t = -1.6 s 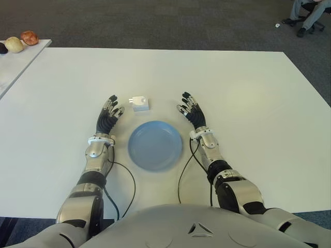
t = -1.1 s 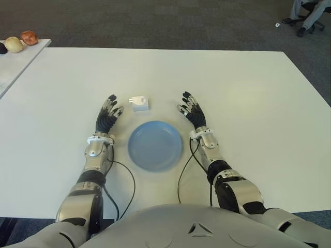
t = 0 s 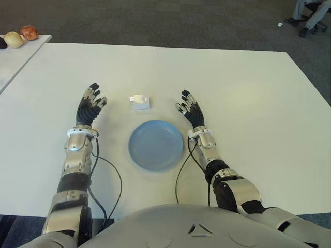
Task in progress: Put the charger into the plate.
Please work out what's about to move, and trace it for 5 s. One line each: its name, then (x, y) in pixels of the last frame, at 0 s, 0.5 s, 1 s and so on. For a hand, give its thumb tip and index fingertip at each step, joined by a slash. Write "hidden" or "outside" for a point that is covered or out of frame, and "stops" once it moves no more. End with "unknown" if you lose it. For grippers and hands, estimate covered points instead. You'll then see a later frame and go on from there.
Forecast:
left robot hand: (105, 98)/(98, 85) (116, 92)/(109, 76) (127, 86)/(121, 66) (138, 80)/(132, 57) (138, 88)/(136, 65) (140, 94)/(140, 72) (145, 99)/(143, 81) (150, 104)/(146, 89) (153, 106)/(147, 92) (152, 107)/(147, 93) (151, 110)/(147, 95)
right robot hand: (176, 104)/(183, 91) (176, 103)/(183, 91) (176, 103)/(182, 91) (176, 102)/(182, 91) (187, 101)/(192, 91) (196, 100)/(201, 91) (202, 101)/(207, 91) (208, 102)/(214, 92) (209, 103)/(216, 94) (208, 105)/(215, 95) (208, 106)/(214, 96)

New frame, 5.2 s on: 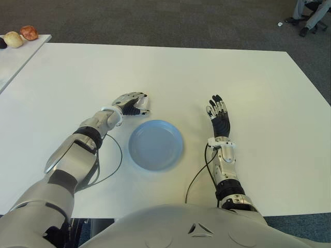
white charger: (140, 104) (139, 104) (137, 105) (136, 106) (134, 107) (133, 107) (132, 107) (132, 92) (142, 92) (145, 93) (146, 92)
left robot hand: (149, 112)/(147, 96) (147, 113)/(145, 96) (145, 114)/(144, 95) (142, 115)/(140, 95) (139, 116)/(136, 97) (139, 116)/(136, 97) (138, 116)/(134, 97) (136, 90)/(133, 72) (143, 89)/(140, 67) (147, 95)/(144, 73) (150, 101)/(148, 80)
right robot hand: (207, 106)/(214, 96) (206, 107)/(212, 96) (206, 107)/(212, 96) (206, 108)/(212, 96) (206, 108)/(211, 96) (206, 108)/(211, 97) (206, 108)/(211, 97) (205, 108)/(210, 97) (204, 108)/(209, 97) (202, 107)/(207, 97) (199, 107)/(204, 97)

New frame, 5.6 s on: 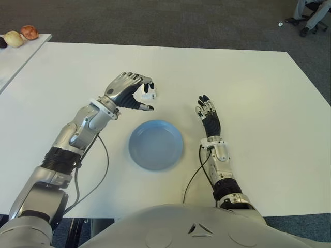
white charger: (148, 92) (148, 92) (148, 92) (148, 92) (148, 92) (148, 92) (148, 92) (148, 92) (148, 92) (145, 92) (141, 92)
left robot hand: (154, 109)/(153, 88) (152, 113)/(152, 89) (148, 104)/(147, 78) (146, 102)/(143, 78) (146, 104)/(145, 81) (145, 107)/(148, 84) (146, 109)/(150, 87) (147, 107)/(155, 90) (148, 106)/(157, 92) (146, 106)/(155, 92) (142, 108)/(149, 92)
right robot hand: (197, 107)/(200, 97) (195, 108)/(199, 97) (192, 108)/(195, 97) (192, 109)/(194, 97) (192, 109)/(194, 97) (191, 109)/(194, 97) (191, 109)/(193, 97) (191, 109)/(194, 97) (191, 109)/(194, 97) stops

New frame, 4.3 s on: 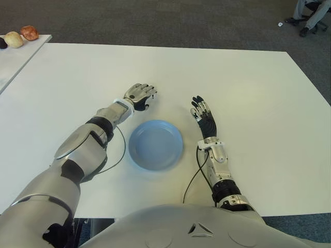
white charger: (147, 92) (143, 92) (137, 93) (131, 99) (127, 105) stops
left robot hand: (148, 106)/(157, 92) (144, 107)/(152, 92) (139, 111)/(146, 94) (130, 120)/(138, 100) (123, 126)/(134, 104) (123, 126)/(136, 102) (123, 128)/(136, 103) (128, 121)/(137, 97) (138, 109)/(140, 85) (136, 105)/(135, 87) (134, 104)/(131, 88)

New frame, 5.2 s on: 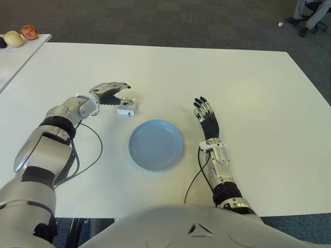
left robot hand: (133, 103)/(130, 87) (133, 106)/(130, 91) (131, 109)/(130, 93) (130, 114)/(130, 97) (128, 115)/(130, 97) (126, 116)/(130, 98) (125, 116)/(129, 98) (123, 118)/(128, 99) (123, 115)/(126, 98) (123, 115)/(126, 97) (125, 114)/(127, 96)

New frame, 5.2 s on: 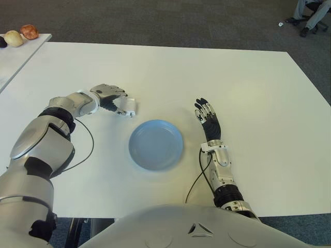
white charger: (128, 107) (128, 107) (128, 107) (128, 107) (128, 106) (127, 106) (127, 102) (129, 88) (133, 75) (142, 85) (152, 100)
left robot hand: (126, 114)/(127, 96) (127, 115)/(128, 97) (126, 116)/(127, 98) (126, 116)/(127, 97) (126, 116)/(126, 96) (126, 115)/(125, 96) (127, 111)/(124, 91) (129, 99)/(124, 77) (133, 91)/(126, 66) (142, 101)/(135, 75) (151, 116)/(145, 88)

